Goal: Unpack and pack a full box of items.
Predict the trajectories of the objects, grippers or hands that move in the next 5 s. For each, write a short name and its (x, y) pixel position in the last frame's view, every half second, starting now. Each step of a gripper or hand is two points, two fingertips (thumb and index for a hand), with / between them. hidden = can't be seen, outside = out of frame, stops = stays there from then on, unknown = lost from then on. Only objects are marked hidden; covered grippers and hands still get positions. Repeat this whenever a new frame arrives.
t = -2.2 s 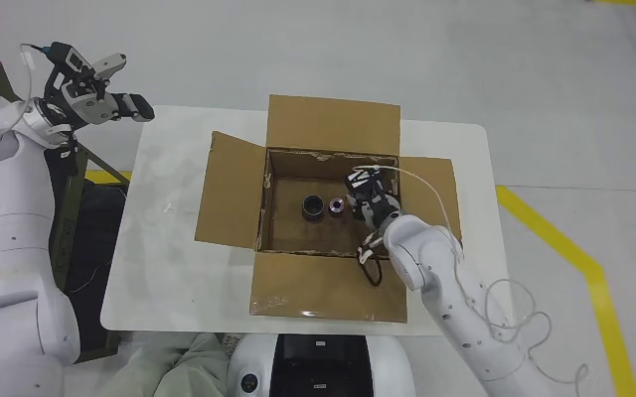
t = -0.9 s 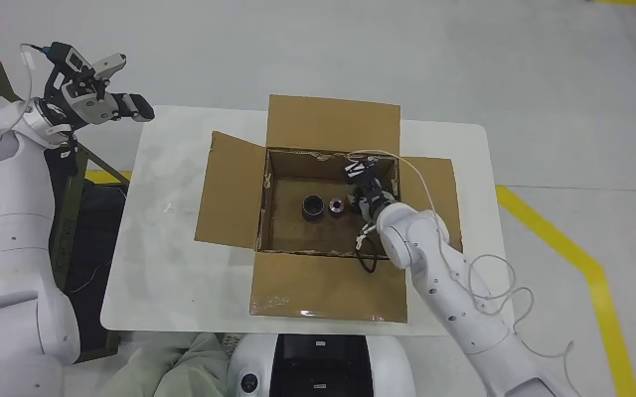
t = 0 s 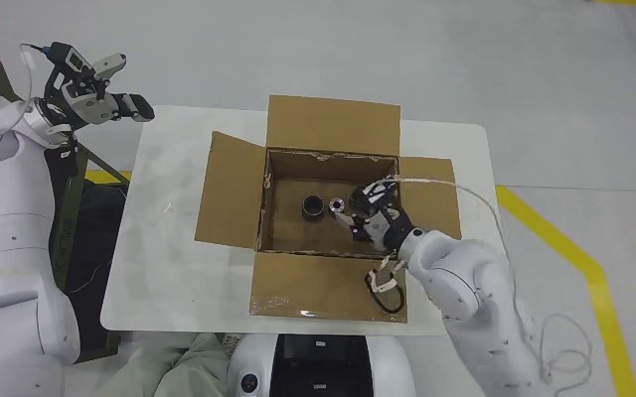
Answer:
robot's right gripper: (333, 217)/(363, 196) (364, 226)/(391, 203) (421, 217)/(441, 198) (475, 203)/(489, 200) (466, 202)/(475, 207) (442, 206)/(451, 210) (450, 211)/(454, 209) (429, 230)/(434, 208) (368, 257)/(384, 217) (328, 259)/(355, 223) (330, 256)/(357, 223)

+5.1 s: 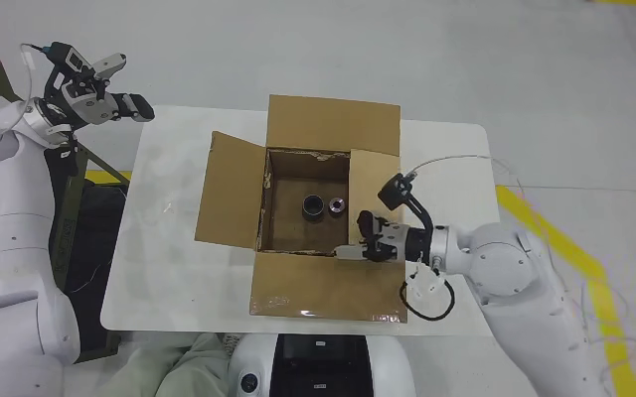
robot's left gripper: (156, 103)/(118, 55) (156, 103)/(118, 55) (156, 103)/(118, 55) (156, 103)/(118, 55) (187, 123)/(169, 86) (221, 146)/(210, 117) (242, 143)/(224, 110) (276, 149)/(263, 115) (296, 162)/(300, 139) (298, 155)/(309, 142) (266, 100)/(258, 74)
robot's right gripper: (335, 254)/(360, 220) (403, 222)/(420, 200) (441, 214)/(449, 201) stops

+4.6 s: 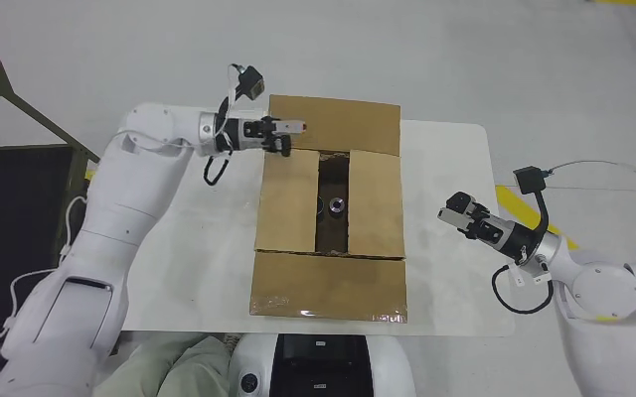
robot's left gripper: (296, 143)/(302, 127) (256, 90)/(249, 65) (245, 82)/(243, 57) (264, 103)/(269, 78) (281, 109)/(283, 74) (289, 111)/(271, 58) (290, 130)/(276, 76) (286, 148)/(275, 98) (281, 162)/(277, 117) (278, 171)/(278, 130) (278, 171)/(278, 130)

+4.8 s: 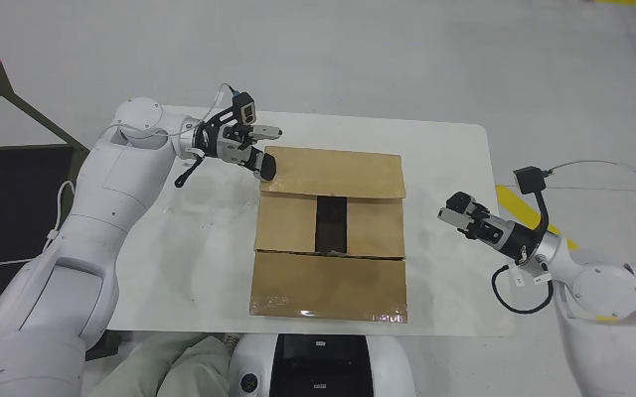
robot's right gripper: (441, 214)/(449, 201) (440, 213)/(449, 202) (435, 249)/(437, 242) (412, 279)/(417, 277) (400, 312)/(392, 306) (412, 314)/(391, 302) (422, 291)/(401, 274) (412, 248)/(403, 238) (397, 215)/(395, 213) (397, 187)/(396, 197) (396, 182)/(396, 199)

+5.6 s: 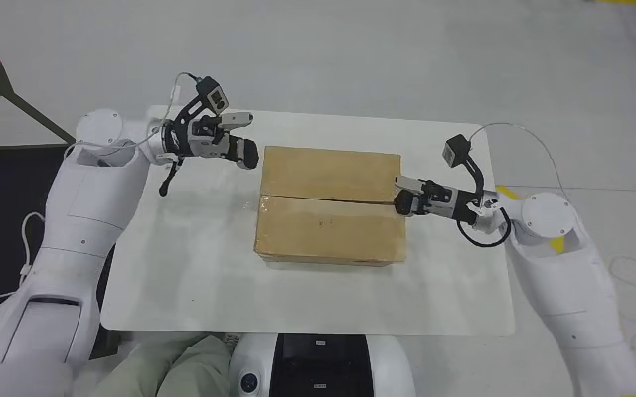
robot's left gripper: (263, 155)/(248, 116) (241, 156)/(220, 115) (242, 152)/(218, 109) (239, 155)/(197, 112) (230, 165)/(194, 134) (228, 166)/(191, 136) (217, 173)/(172, 148) (200, 205)/(159, 187) (211, 214)/(176, 195) (240, 236)/(222, 214) (247, 223)/(233, 198)

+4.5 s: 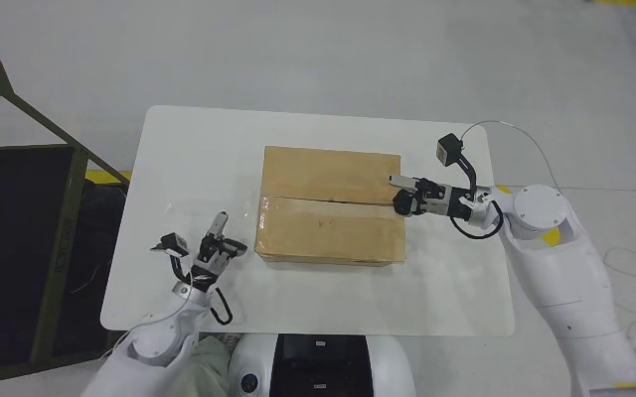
clear tape strip: (212, 208) (212, 208) (213, 207) (214, 204) (215, 201) (216, 196) (221, 186) (236, 177) (268, 180) (279, 186) (290, 192)
robot's left gripper: (240, 236)/(222, 214) (247, 223)/(233, 198) (246, 210)/(233, 186) (234, 202)/(213, 178) (228, 189)/(216, 177) (218, 184)/(210, 176) (209, 171)/(209, 171) (231, 159)/(231, 159) (283, 167)/(285, 167) (314, 178)/(314, 178) (330, 190)/(330, 190)

